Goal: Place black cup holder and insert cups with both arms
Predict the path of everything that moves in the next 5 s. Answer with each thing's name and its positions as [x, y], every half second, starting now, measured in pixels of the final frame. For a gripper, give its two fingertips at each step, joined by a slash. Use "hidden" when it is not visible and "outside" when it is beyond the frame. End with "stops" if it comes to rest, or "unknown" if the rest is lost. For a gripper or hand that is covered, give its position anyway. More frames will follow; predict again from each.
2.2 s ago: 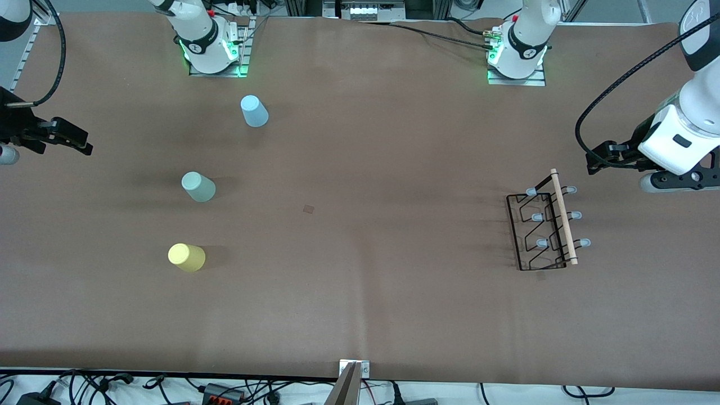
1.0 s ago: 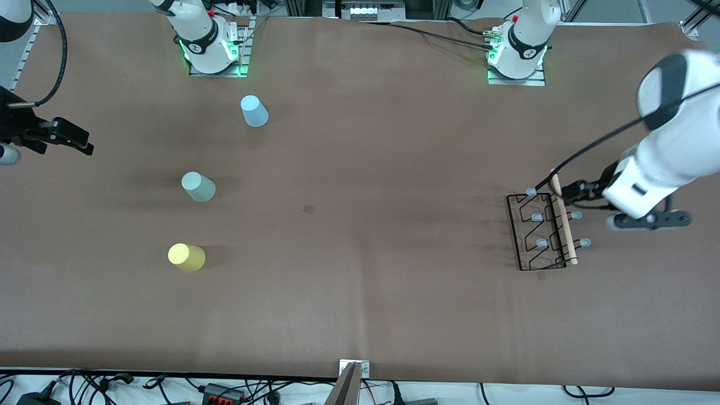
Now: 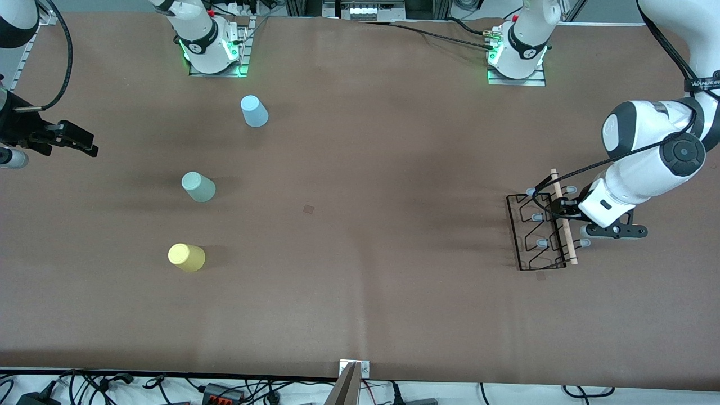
black wire cup holder with wooden handle: [546, 224] [546, 224] [531, 223] [475, 214] [406, 200] [360, 195] [340, 196] [340, 192] stops
robot's left gripper: [557, 214]/[583, 215] [560, 213]/[569, 214] [550, 214]/[556, 215] [486, 200]/[492, 201] [394, 184]/[399, 184] [345, 181]/[351, 181] [334, 177]/[340, 177] [331, 173]/[336, 173] [331, 173]/[336, 173] [331, 173]/[337, 174] [349, 186]/[376, 184]
robot's right gripper: [51, 152]/[94, 153] [51, 152]/[94, 153] [51, 152]/[94, 153] [51, 153]/[94, 154] [52, 154]/[94, 155] [52, 154]/[95, 155] [65, 162]/[106, 163] [103, 179]/[139, 178] [136, 186]/[169, 186] [163, 181]/[193, 182] [172, 180]/[201, 180]

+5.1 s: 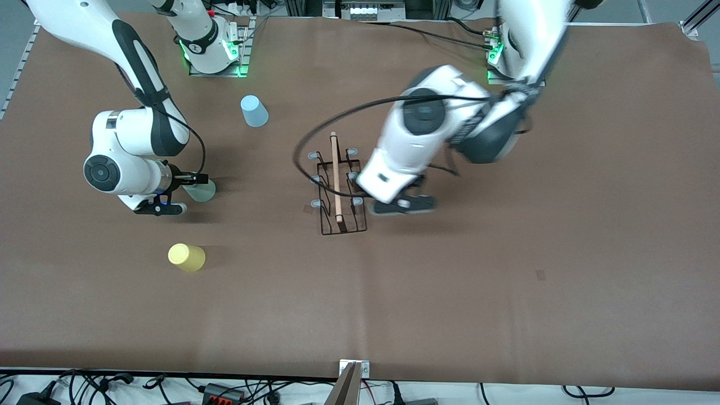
pale green cup: [198, 187] [198, 188] [209, 192] [242, 180] [286, 155] [303, 152] [310, 154] [314, 158] [317, 162] stops
robot's left gripper: [367, 191]/[401, 188] [471, 191]/[512, 182] [526, 189]/[569, 180] [567, 184]/[612, 183] [575, 172]/[618, 169] stops
robot's right gripper: [173, 179]/[202, 180] [179, 180]/[203, 181] [174, 187]/[195, 187] [227, 174]/[251, 171] [268, 145]/[291, 141] [283, 144]/[305, 140] [290, 147]/[312, 143] [294, 149]/[315, 145] [299, 154]/[320, 149] [296, 158]/[322, 153] [248, 181]/[283, 182]

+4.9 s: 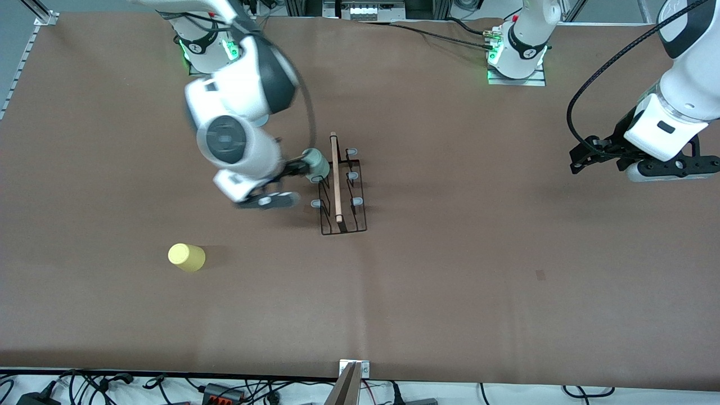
yellow cup: [187, 258] [187, 258] [187, 258] [187, 258] [187, 258] [188, 256] [236, 248] [292, 220] [316, 206] stops
robot's right gripper: [264, 175]/[299, 174] [184, 227]/[217, 235] [149, 257]/[183, 258] [161, 258]/[193, 256] [164, 257]/[191, 255] [170, 256]/[193, 253] [222, 248]/[245, 244] [277, 216]/[301, 211] [299, 202]/[323, 198] stops

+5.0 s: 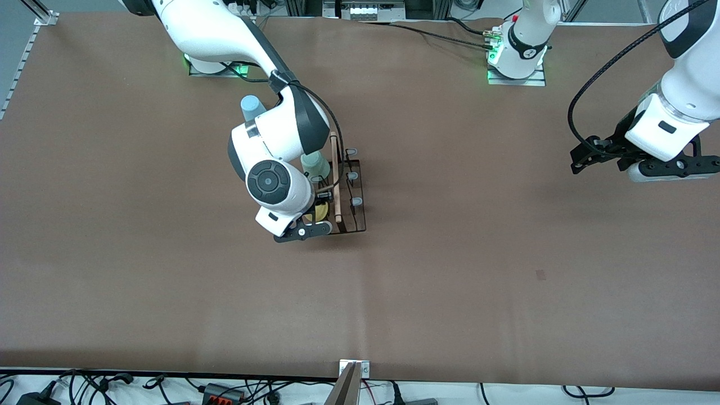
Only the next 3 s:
robot's right gripper: [298, 206]/[321, 202] [299, 208]/[328, 204] [270, 209]/[307, 206] [180, 211]/[222, 212] [95, 217]/[137, 223] [38, 190]/[80, 196] [47, 169]/[89, 171]

